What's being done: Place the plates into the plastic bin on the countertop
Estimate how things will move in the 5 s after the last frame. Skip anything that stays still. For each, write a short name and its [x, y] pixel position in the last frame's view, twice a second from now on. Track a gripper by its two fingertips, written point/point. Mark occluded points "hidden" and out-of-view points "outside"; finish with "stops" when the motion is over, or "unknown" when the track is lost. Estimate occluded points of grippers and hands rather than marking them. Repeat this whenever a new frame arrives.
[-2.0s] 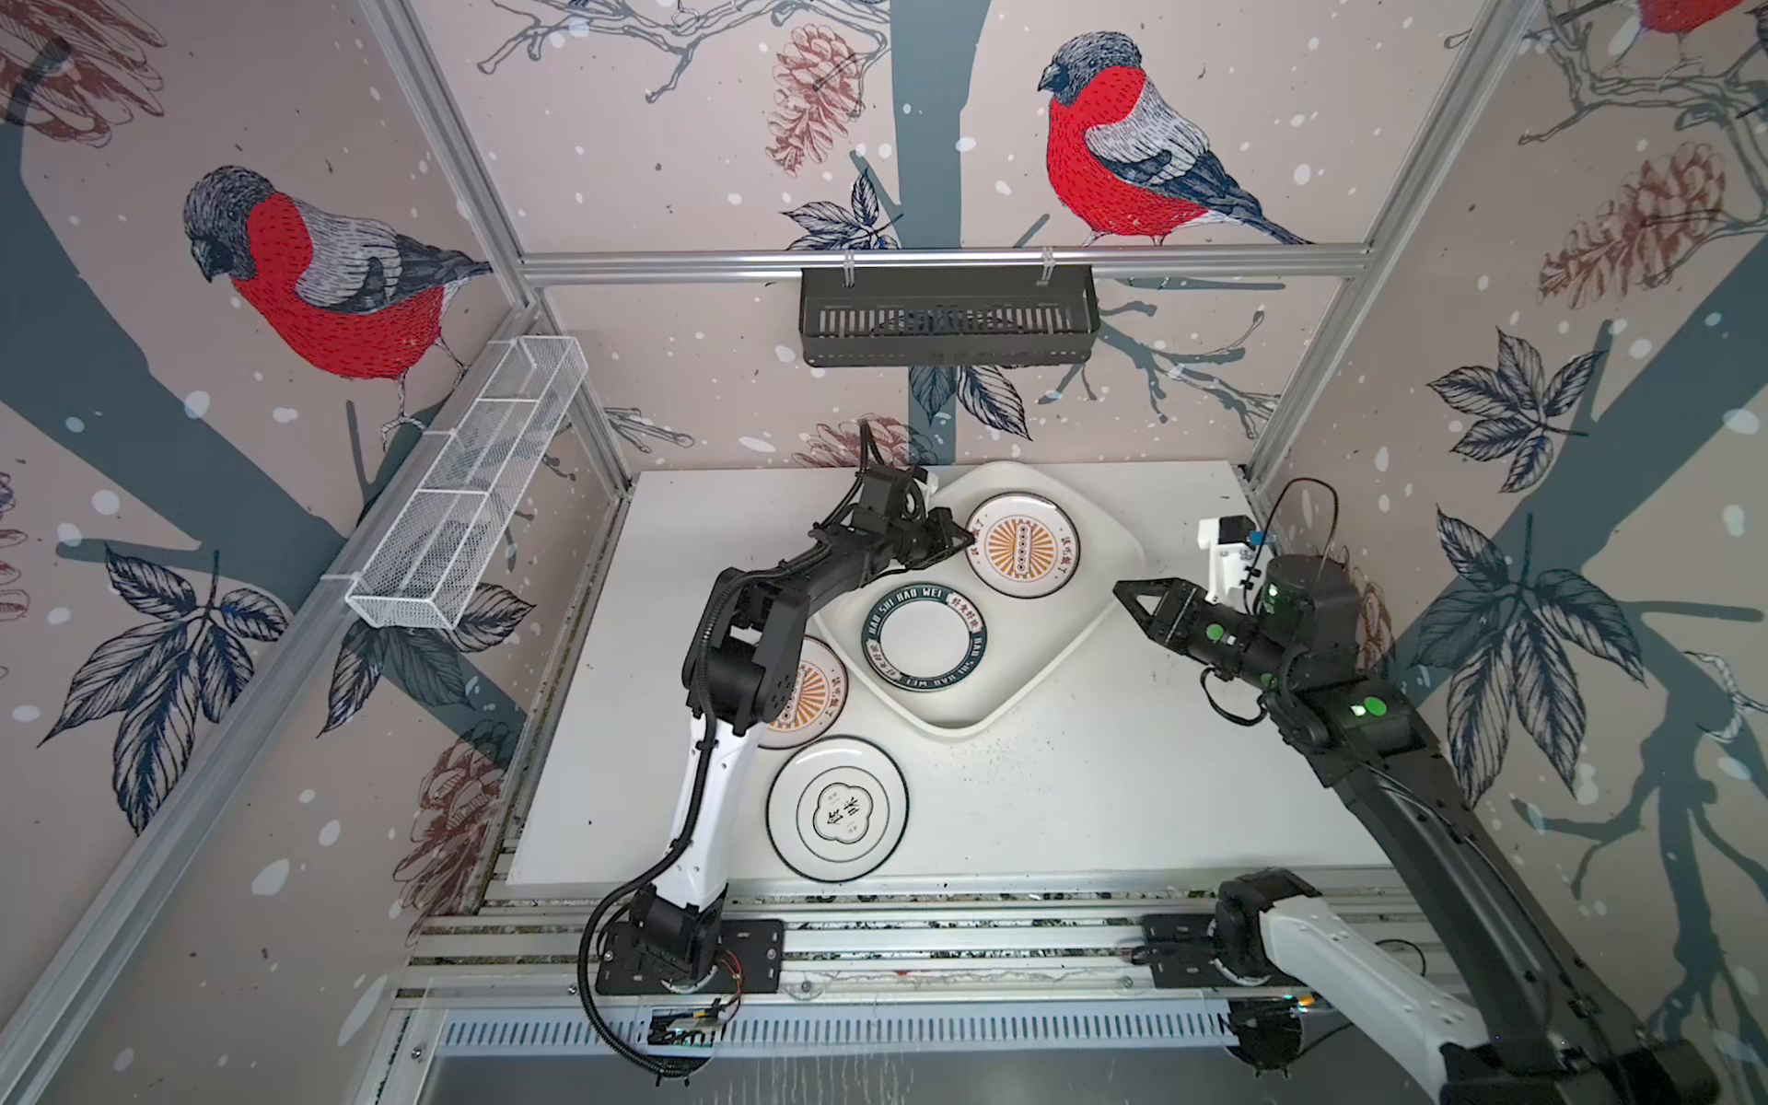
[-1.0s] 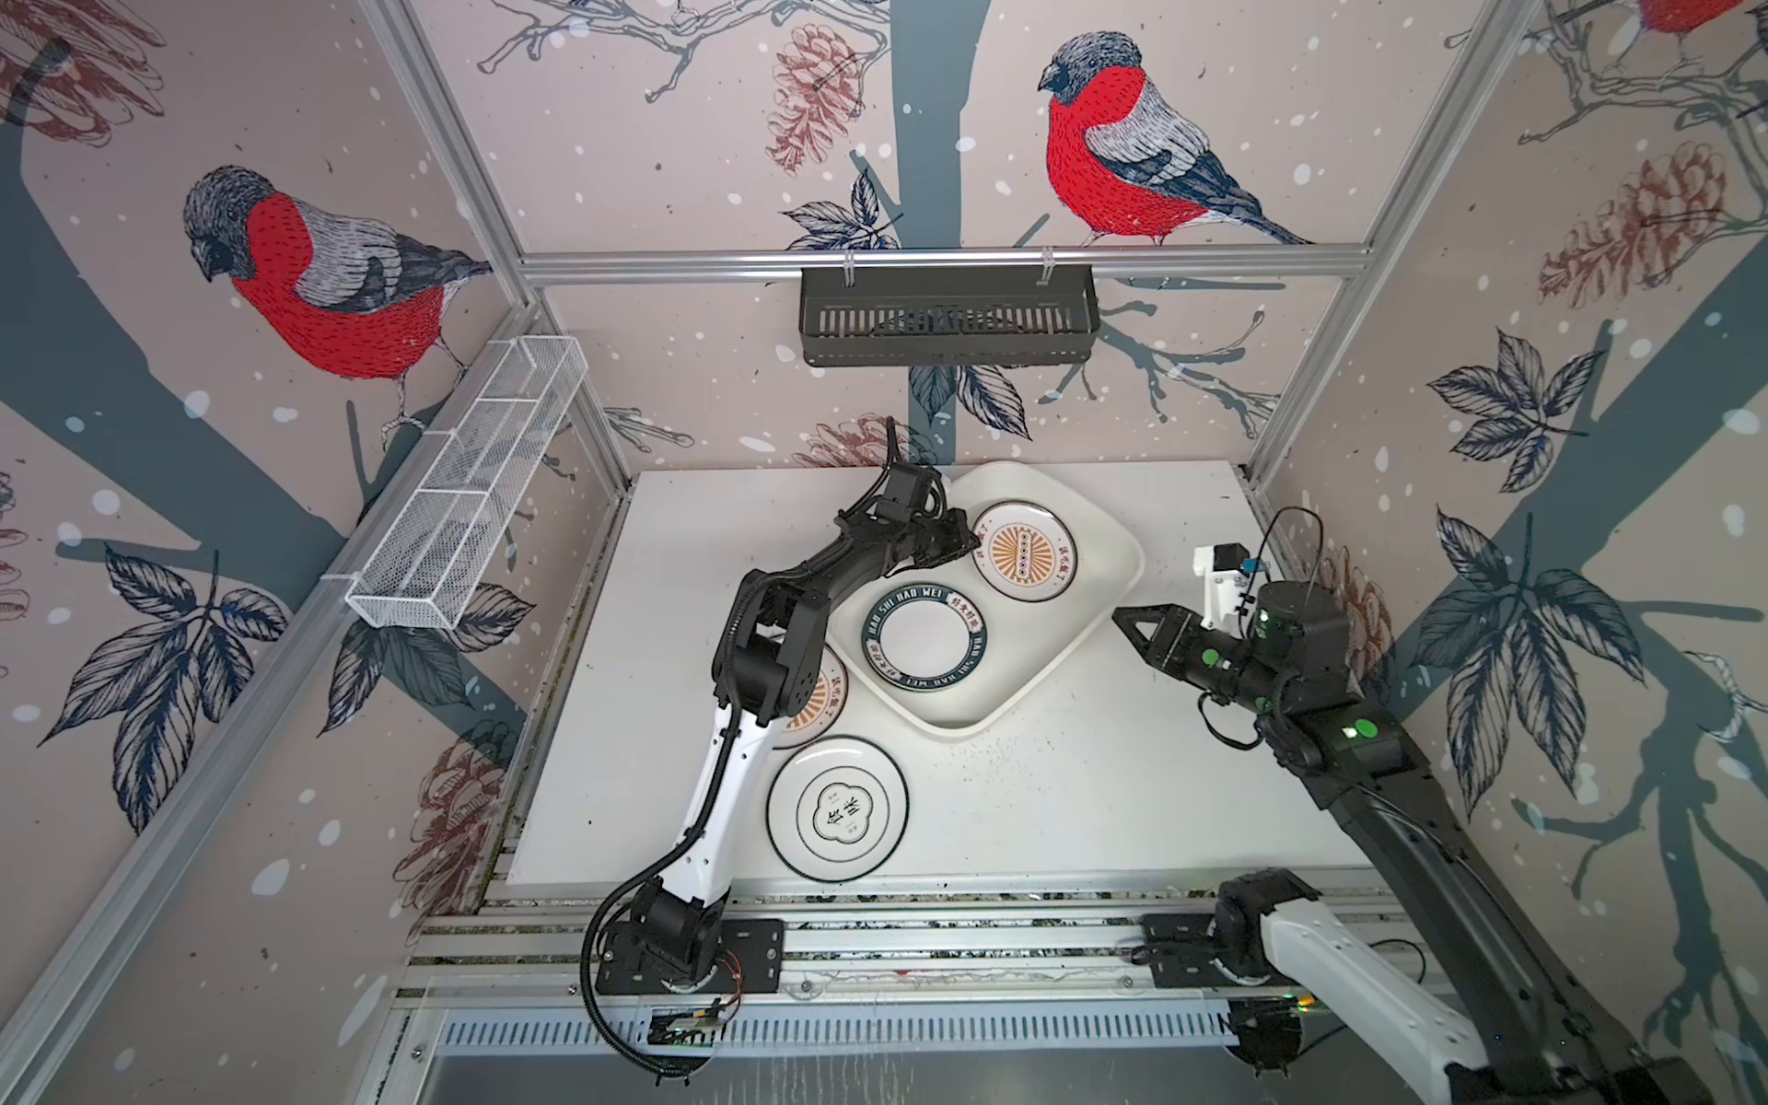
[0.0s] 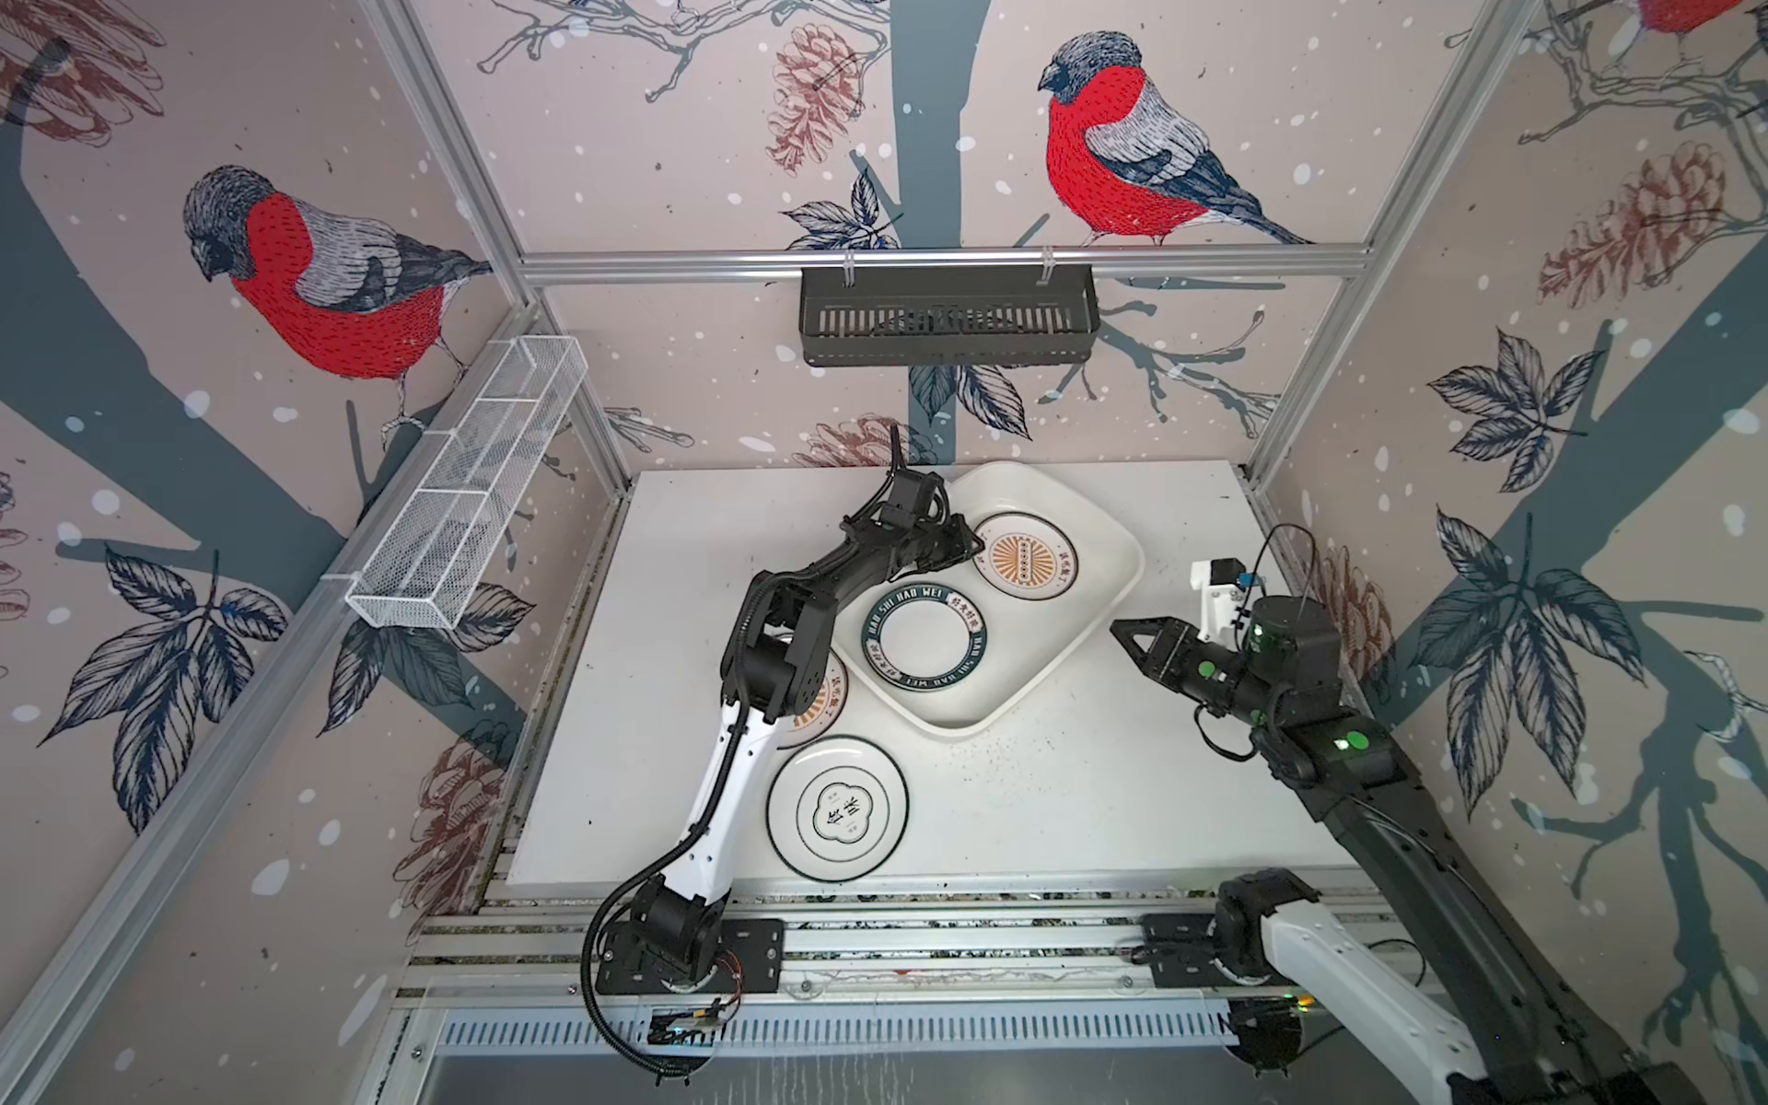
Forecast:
robot's left gripper: [978, 548]/[986, 544] [971, 550]/[992, 542] [960, 541]/[994, 529] [967, 522]/[1003, 510] [831, 535]/[871, 533] [701, 627]/[751, 623] [688, 672]/[730, 670] [698, 684]/[731, 685] [719, 681]/[744, 680] stops
robot's right gripper: [1113, 625]/[1120, 630] [1113, 628]/[1120, 632] [1113, 625]/[1120, 630] [1112, 624]/[1120, 630] [1088, 606]/[1097, 611] [1062, 602]/[1070, 607] [1050, 603]/[1058, 607] [1043, 598]/[1051, 603] [1039, 606]/[1047, 611] stops

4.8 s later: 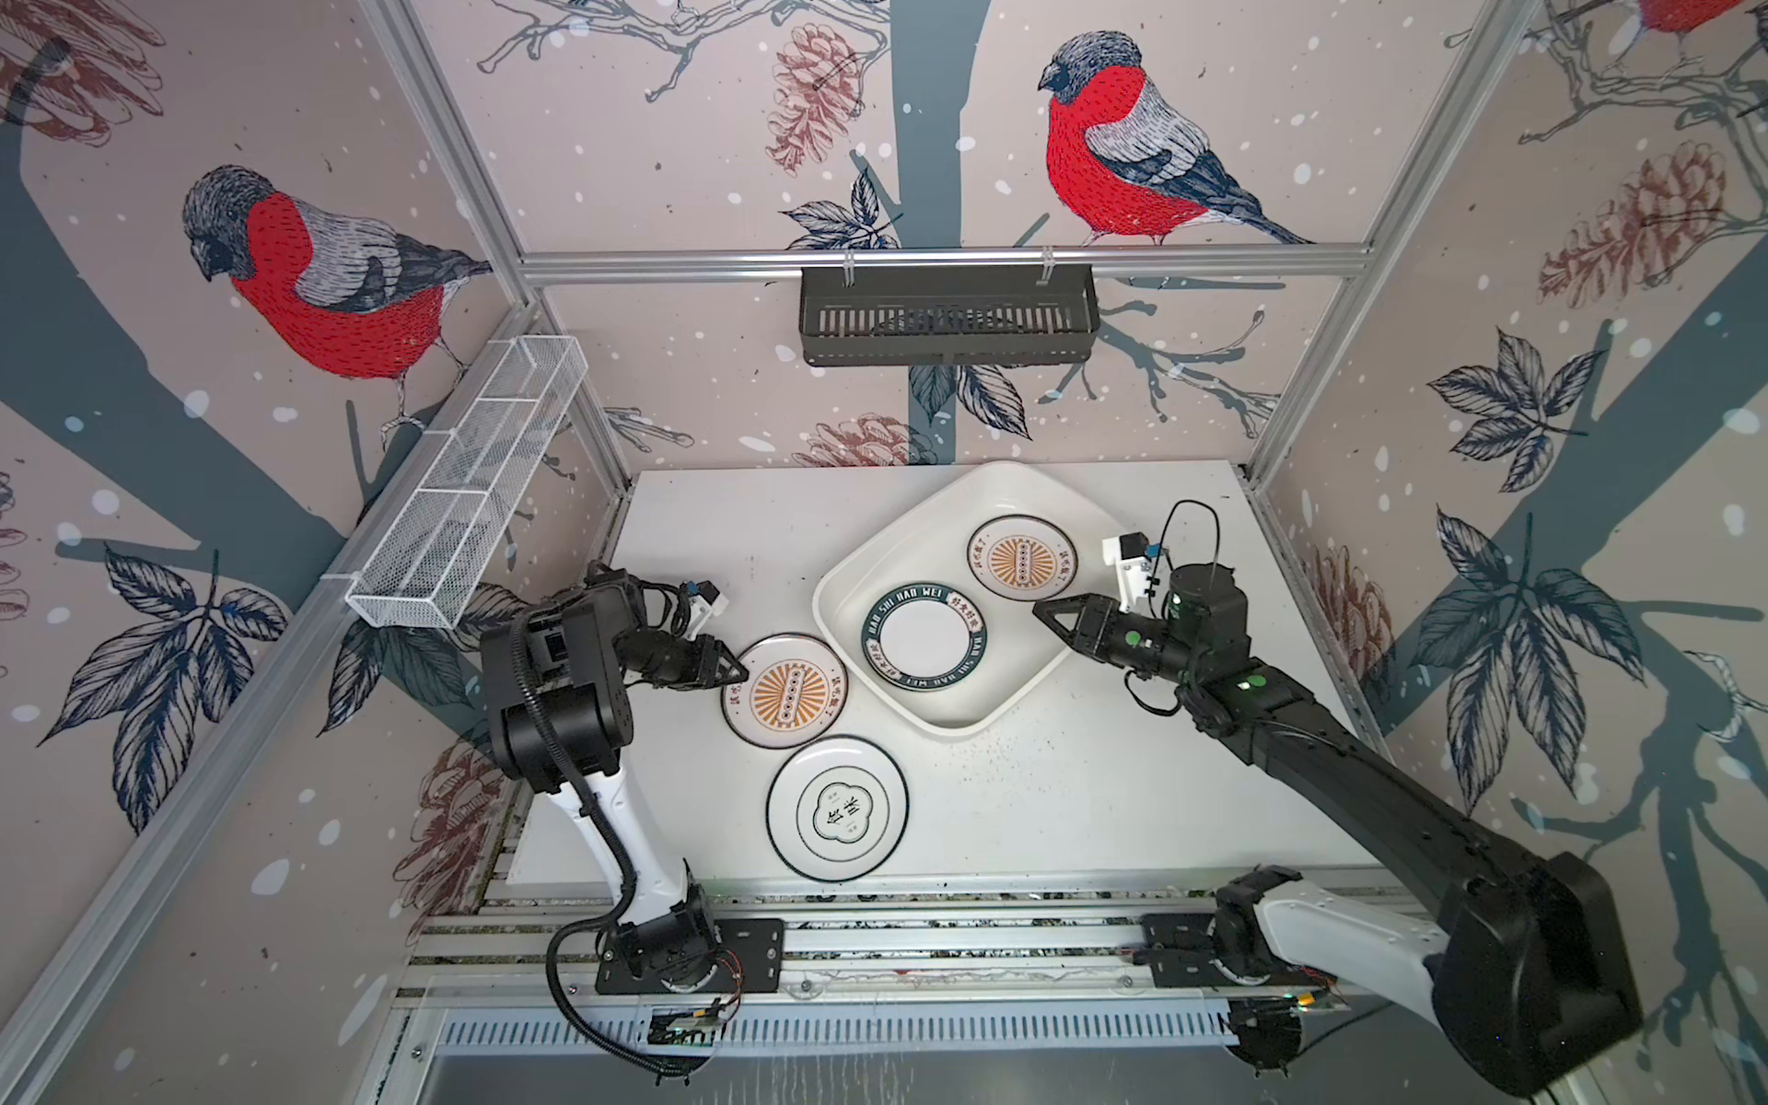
orange sunburst plate: [784, 691] [784, 691] [784, 691] [784, 690] [779, 685] [767, 674] [757, 663] [746, 652] [739, 638] [735, 619] [738, 611]
robot's left gripper: [733, 678]/[748, 677] [726, 677]/[737, 675] [728, 676]/[739, 674] [736, 675]/[741, 675] [730, 671]/[732, 670] [714, 650]/[715, 650] [707, 642]/[708, 641] [693, 638]/[693, 638] [679, 635]/[680, 634] [673, 620]/[674, 619] [680, 614]/[681, 613]

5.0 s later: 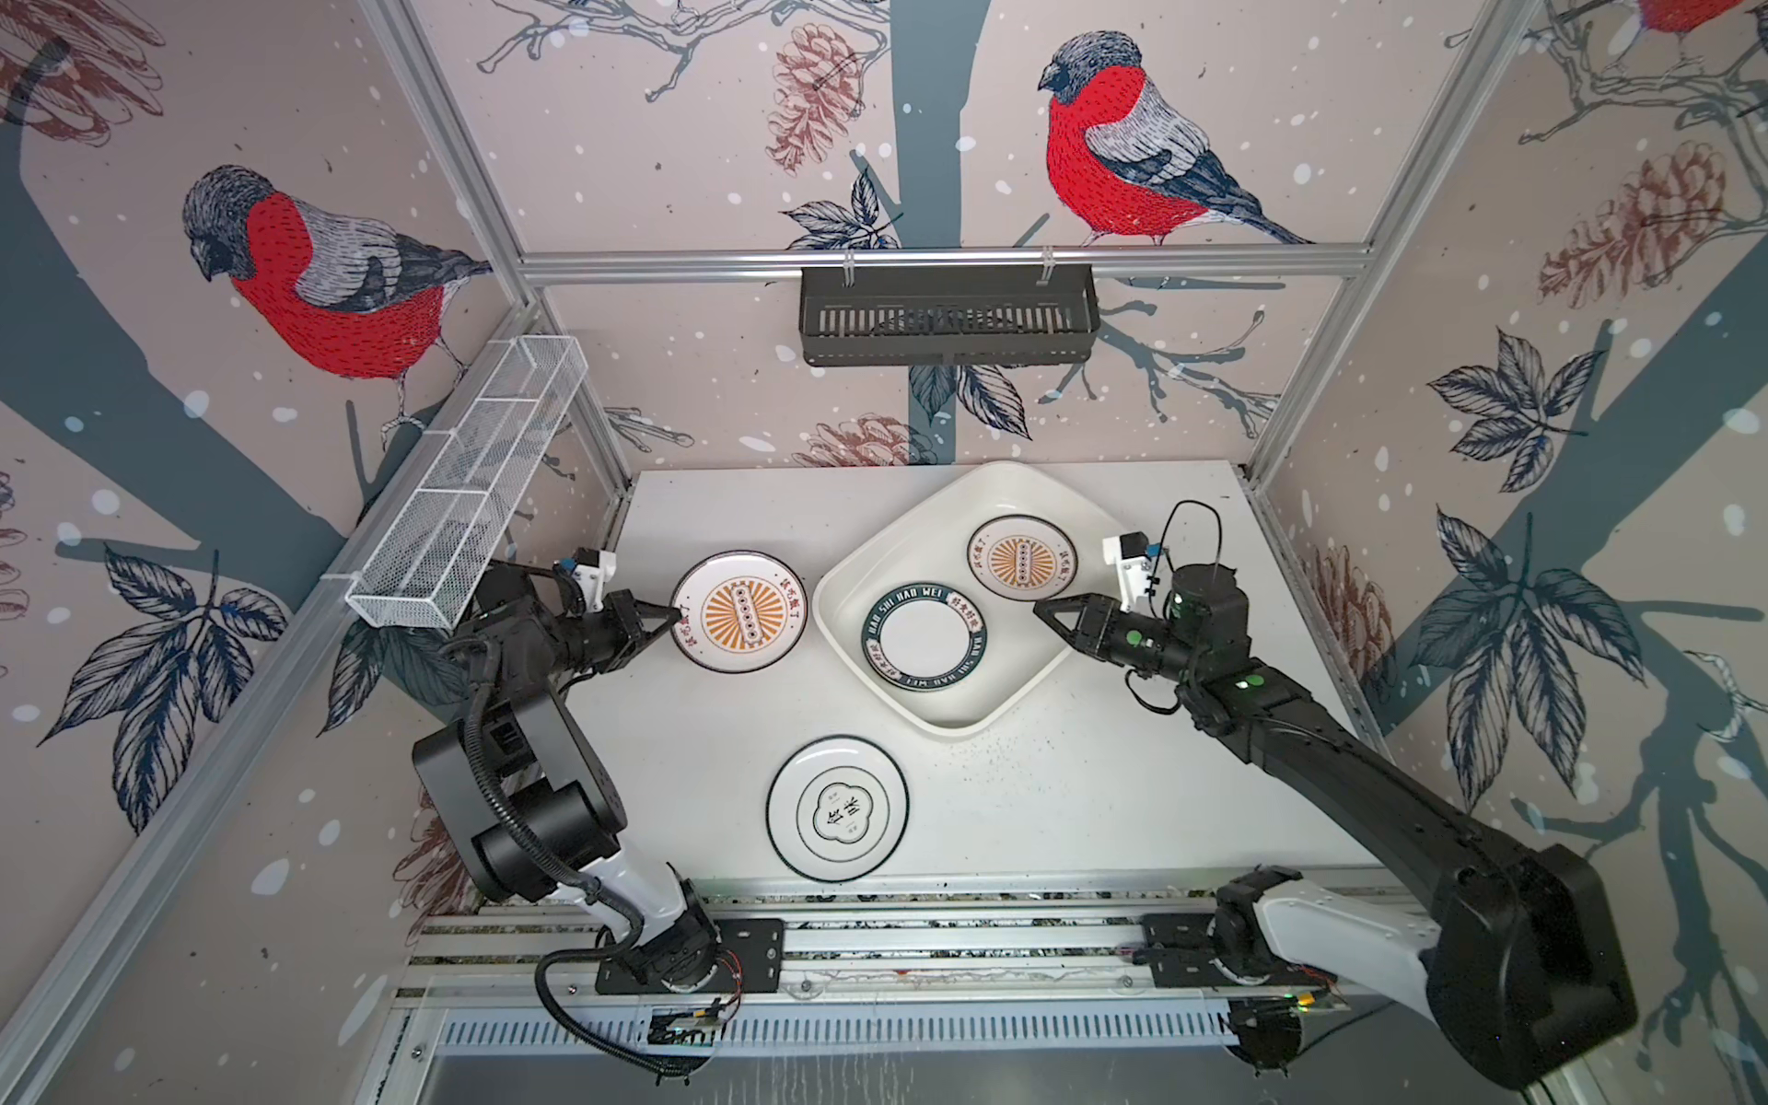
orange sunburst plate: [738, 611] [757, 602] [791, 583] [837, 552] [913, 539] [989, 525] [1019, 525] [1017, 535] stops
robot's left gripper: [680, 614]/[681, 613] [700, 607]/[701, 606] [727, 588]/[728, 587] [782, 547]/[783, 546] [871, 523]/[872, 522] [951, 519]/[952, 518] [974, 510]/[975, 509] [972, 523]/[973, 522] stops
robot's right gripper: [1036, 607]/[1043, 611] [1038, 606]/[1045, 610] [1041, 606]/[1048, 610] [1046, 604]/[1052, 608] [1068, 602]/[1075, 606] [1080, 614]/[1088, 619] [1082, 622]/[1090, 627] [1079, 627]/[1087, 633] stops

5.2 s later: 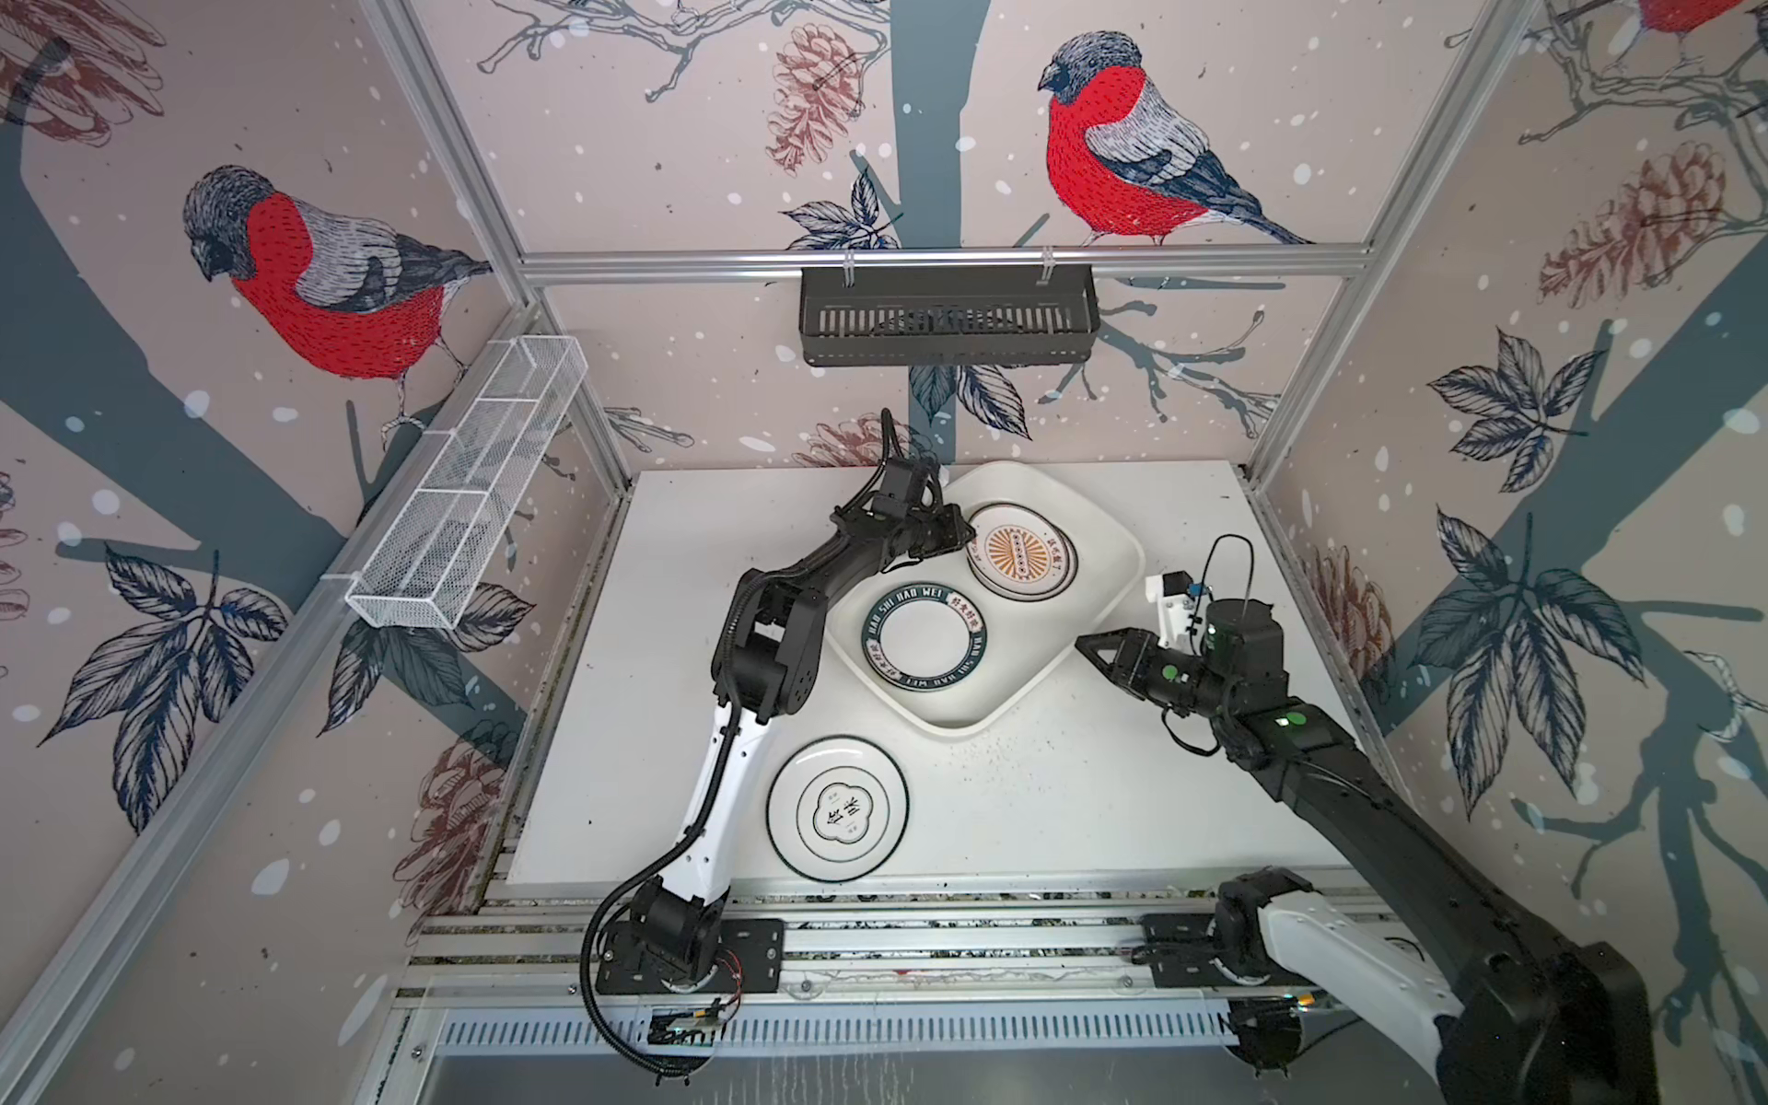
robot's left gripper: [972, 533]/[977, 531] [967, 536]/[980, 533] [964, 536]/[983, 531] [951, 490]/[979, 489] [820, 583]/[849, 589] [737, 656]/[765, 663] [735, 643]/[762, 650] [738, 621]/[765, 627] stops
robot's right gripper: [1078, 642]/[1086, 647] [1078, 644]/[1086, 649] [1078, 642]/[1086, 648] [1080, 631]/[1090, 638] [1035, 682]/[1047, 687] [972, 818]/[991, 820] [908, 838]/[931, 841] [891, 824]/[914, 831] [876, 815]/[893, 821] [870, 803]/[878, 806] [869, 805]/[871, 806]

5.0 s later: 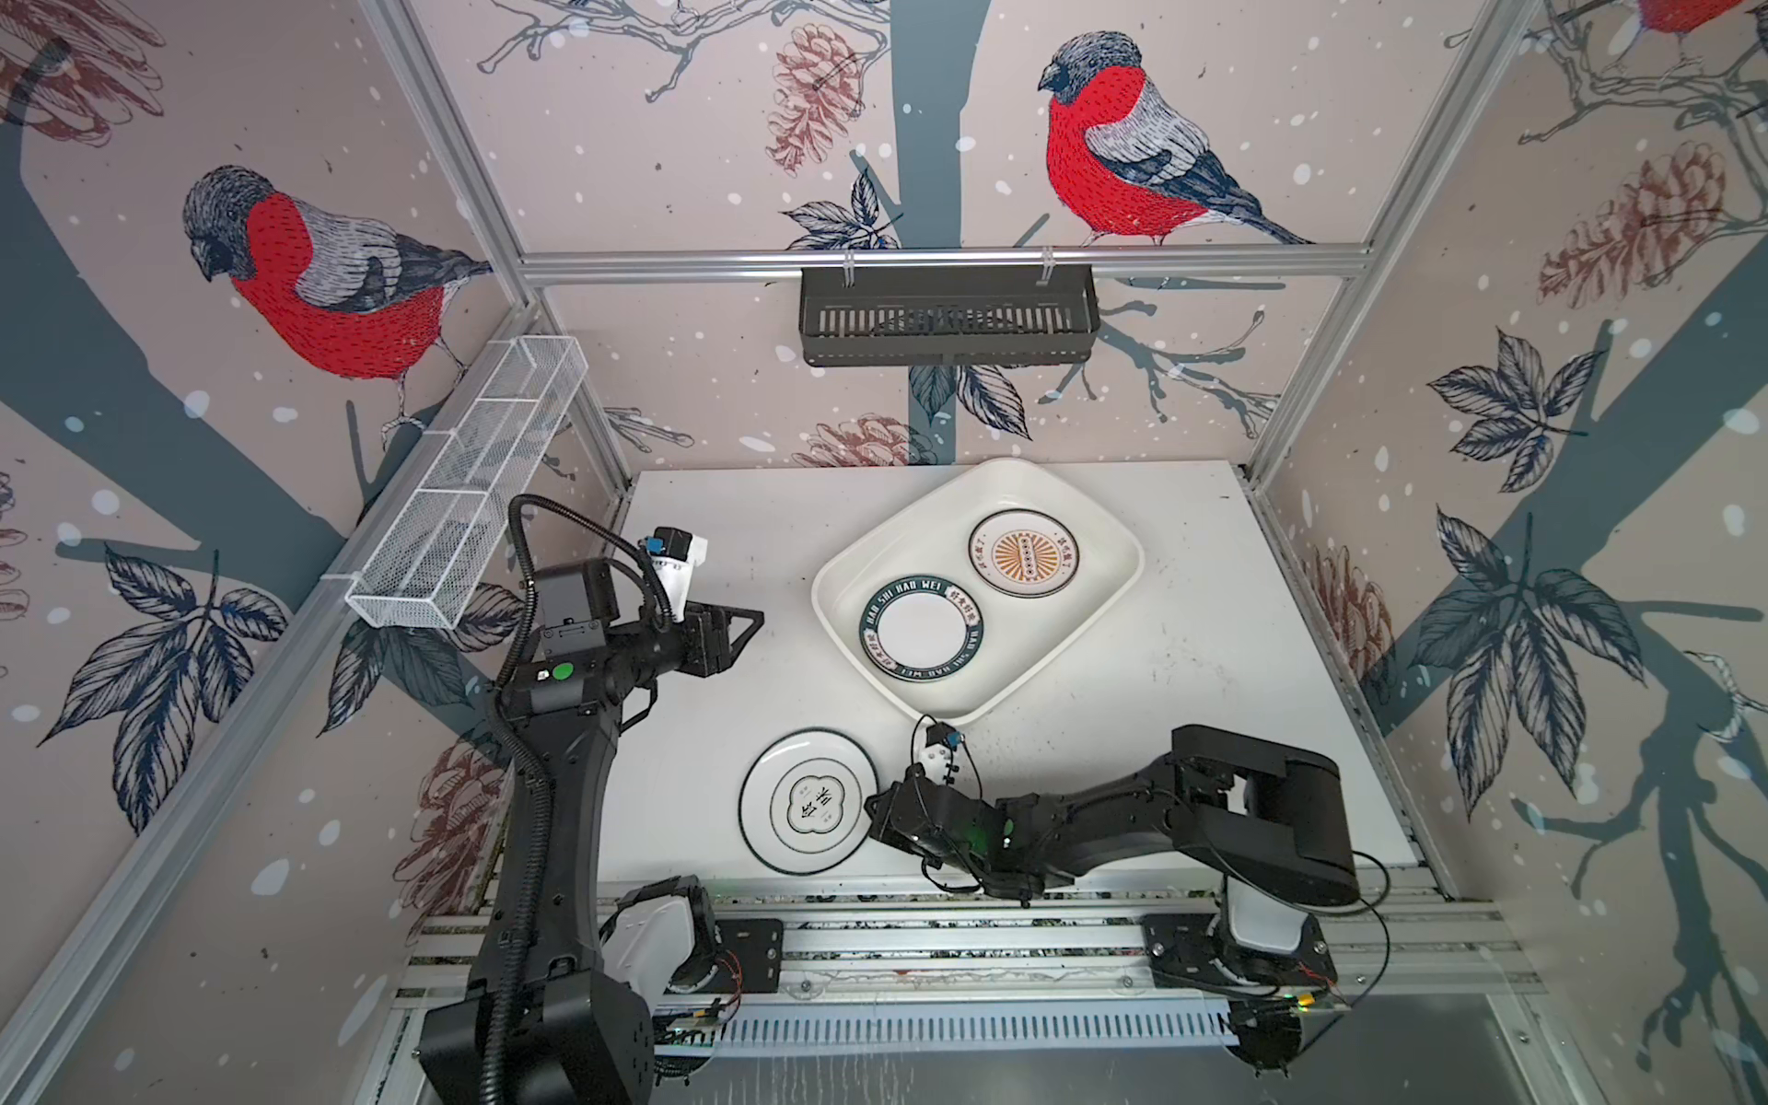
white plate with thin dark rim: [809, 801] [816, 804] [799, 804] [806, 746] [883, 627] [982, 539] [1007, 526] [1015, 531] stops
robot's left gripper: [731, 612]/[761, 617] [731, 610]/[761, 614] [729, 608]/[759, 611] [715, 571]/[748, 576] [711, 539]/[744, 543] [719, 533]/[749, 537] [732, 533]/[760, 539] [736, 533]/[763, 539] stops
robot's right gripper: [869, 805]/[871, 806] [874, 804]/[876, 805] [863, 799]/[865, 800] [858, 761]/[860, 762] [962, 598]/[963, 599] [1036, 554]/[1037, 555] [1053, 540]/[1054, 542] [1062, 547]/[1063, 548] stops

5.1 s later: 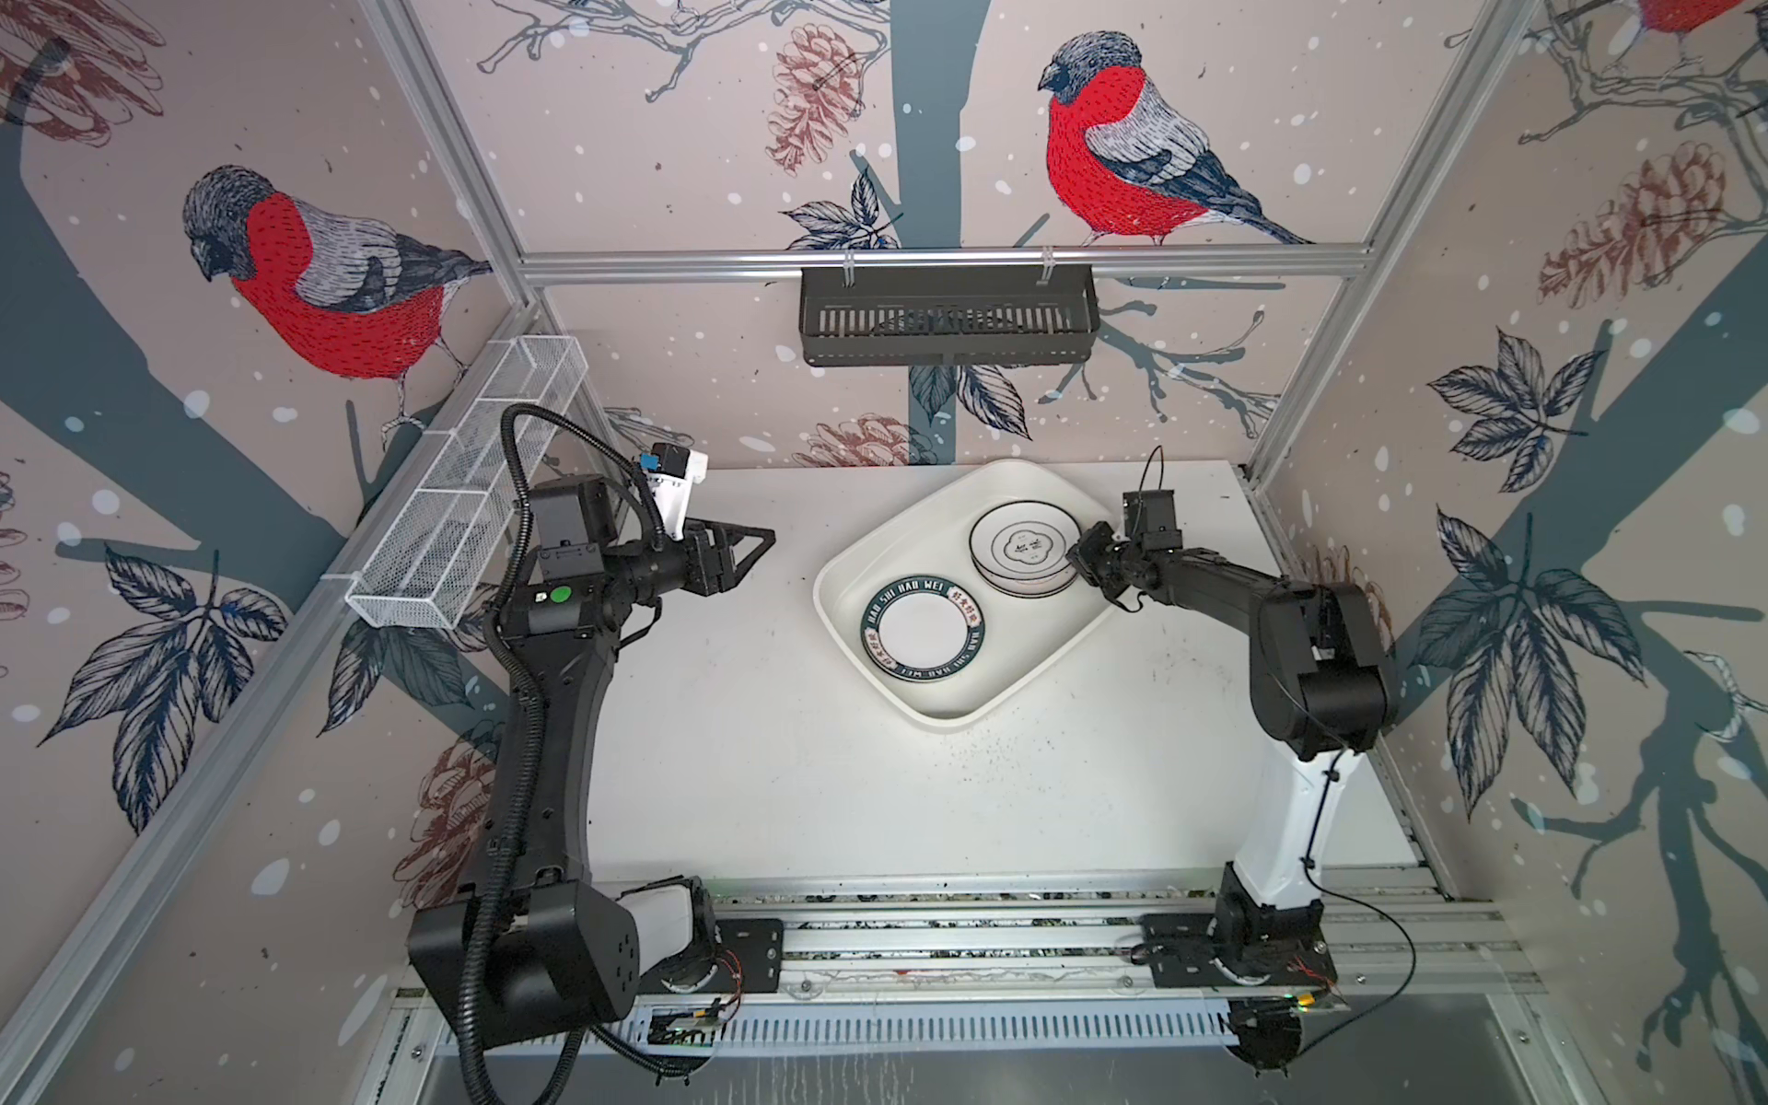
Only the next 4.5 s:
robot's left gripper: [746, 530]/[773, 536] [745, 529]/[772, 535] [744, 528]/[772, 534] [746, 528]/[773, 534] [746, 526]/[774, 532] [741, 522]/[771, 528] [700, 545]/[754, 548] [663, 607]/[729, 600] [637, 594]/[703, 580] [643, 644]/[707, 623]
robot's right gripper: [1068, 554]/[1070, 556] [1071, 561]/[1074, 567] [1071, 559]/[1076, 568] [1077, 557]/[1086, 569] [1080, 553]/[1091, 566] [1084, 538]/[1095, 551] [1105, 498]/[1124, 509] [1157, 513]/[1214, 535] [1209, 505]/[1270, 532] [1203, 553]/[1261, 578]

